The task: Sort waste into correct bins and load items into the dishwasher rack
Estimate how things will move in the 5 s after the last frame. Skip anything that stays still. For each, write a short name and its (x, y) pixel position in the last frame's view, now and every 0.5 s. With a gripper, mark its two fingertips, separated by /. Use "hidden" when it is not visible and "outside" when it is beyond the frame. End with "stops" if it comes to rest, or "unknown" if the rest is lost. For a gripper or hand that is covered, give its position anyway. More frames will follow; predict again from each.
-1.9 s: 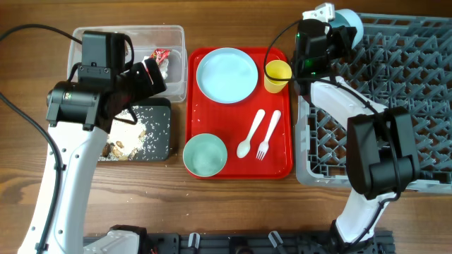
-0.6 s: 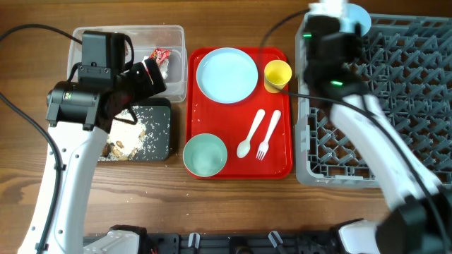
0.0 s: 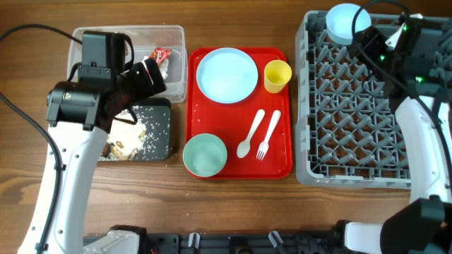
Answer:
light blue bowl: (348, 24) (348, 24) (348, 24) (348, 24) (345, 22) (350, 24) hidden (357, 14) (351, 19) (344, 23) (336, 29)
robot's right gripper: (357, 35)/(375, 50) (349, 50)/(360, 61) (357, 29)/(368, 38) (355, 32)/(362, 39) (357, 38)/(358, 39) (367, 38)/(367, 38) (372, 15)/(372, 15) (368, 17)/(369, 17) (359, 21)/(360, 21) (348, 26)/(349, 26) (321, 30)/(329, 27)

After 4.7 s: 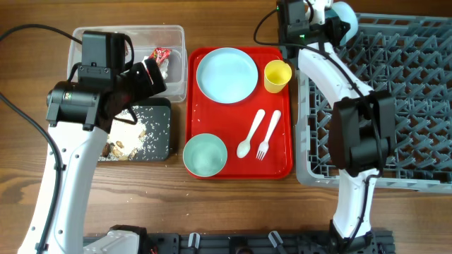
light blue bowl: (341, 24) (332, 33) (323, 42) stops
green bowl: (205, 155) (205, 155) (205, 155) (205, 155) (205, 155) (205, 155) (207, 153) (234, 135) (350, 72) (359, 55) (349, 66)
robot's right gripper: (346, 27)/(346, 27) (313, 31)/(325, 26) (297, 38)/(318, 29) (253, 68)/(274, 63) (211, 139)/(227, 138) (222, 149)/(235, 149) (226, 150)/(231, 150) (241, 136)/(241, 136) (379, 87)/(379, 87) (371, 58)/(371, 58) (358, 61)/(359, 61)

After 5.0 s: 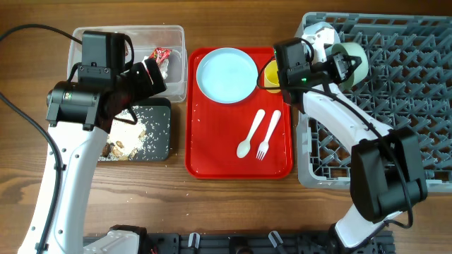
light blue bowl: (322, 42) (322, 42) (322, 42) (322, 42) (322, 42) (321, 43) (317, 47) (314, 49) stops
green bowl: (349, 66) (341, 66) (334, 66) (326, 67) (320, 69) (322, 69) (329, 69) (347, 62) (352, 70) (345, 80) (336, 85)
robot's right gripper: (358, 61)/(359, 61) (344, 66)/(349, 63) (324, 63)/(340, 52) (316, 59)/(336, 44) (310, 63)/(332, 49) (317, 69)/(334, 62) (335, 62)/(336, 62) (359, 39)/(359, 39) (362, 60)/(362, 59) (349, 67)/(349, 67) (323, 74)/(334, 58)

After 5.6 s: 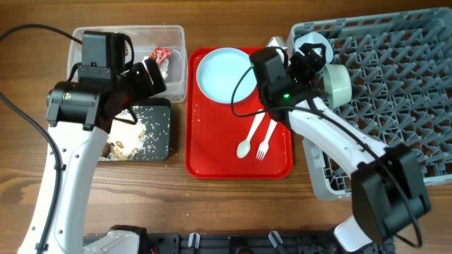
green bowl: (337, 85) hidden hidden (323, 89) (318, 90) stops
robot's right gripper: (305, 66)/(322, 46) (313, 58)/(347, 53) (326, 74)/(342, 76) (305, 83)/(320, 84) (301, 97)/(320, 97) (311, 79)/(332, 79) (286, 97)/(303, 95) (294, 126)/(312, 125) (298, 132)/(316, 132) (297, 129)/(315, 129) (296, 126)/(314, 126)

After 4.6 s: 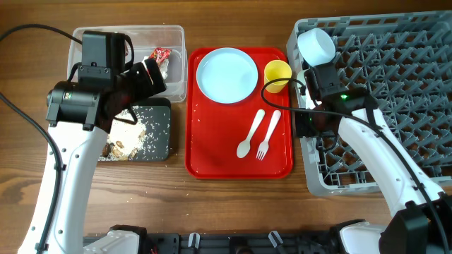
light blue plate: (227, 75) (227, 75) (227, 75) (226, 77) (221, 83) (217, 89) (216, 88) (243, 76) (303, 64) (364, 53) (371, 56)
robot's right gripper: (296, 128)/(314, 128) (296, 123)/(314, 123) (271, 82)/(289, 84) (243, 94)/(257, 104) (238, 96)/(251, 106) (243, 101)/(245, 102) (244, 102)/(244, 102) (270, 63)/(270, 63) (381, 43)/(381, 43) (405, 36)/(405, 36) (367, 51)/(402, 32)

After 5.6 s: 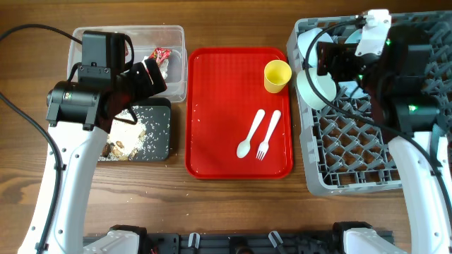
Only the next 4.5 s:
yellow cup: (277, 76) (277, 76) hidden hidden hidden (277, 76) (277, 76) (277, 76) (276, 78) (266, 80)
robot's left gripper: (119, 88)/(157, 75) (119, 88)/(157, 75) (119, 88)/(157, 74) (119, 88)/(157, 74) (119, 88)/(157, 75) (124, 87)/(161, 72) (183, 57)/(216, 48) (244, 65)/(276, 65) (253, 76)/(277, 77) (261, 82)/(261, 82)
robot's right gripper: (315, 44)/(350, 42) (259, 77)/(283, 82) (253, 73)/(273, 76) (261, 69)/(281, 70) (255, 74)/(276, 75) (266, 49)/(293, 51) (361, 40)/(389, 53) (355, 61)/(383, 74) (353, 65)/(382, 78) (349, 68)/(378, 81)

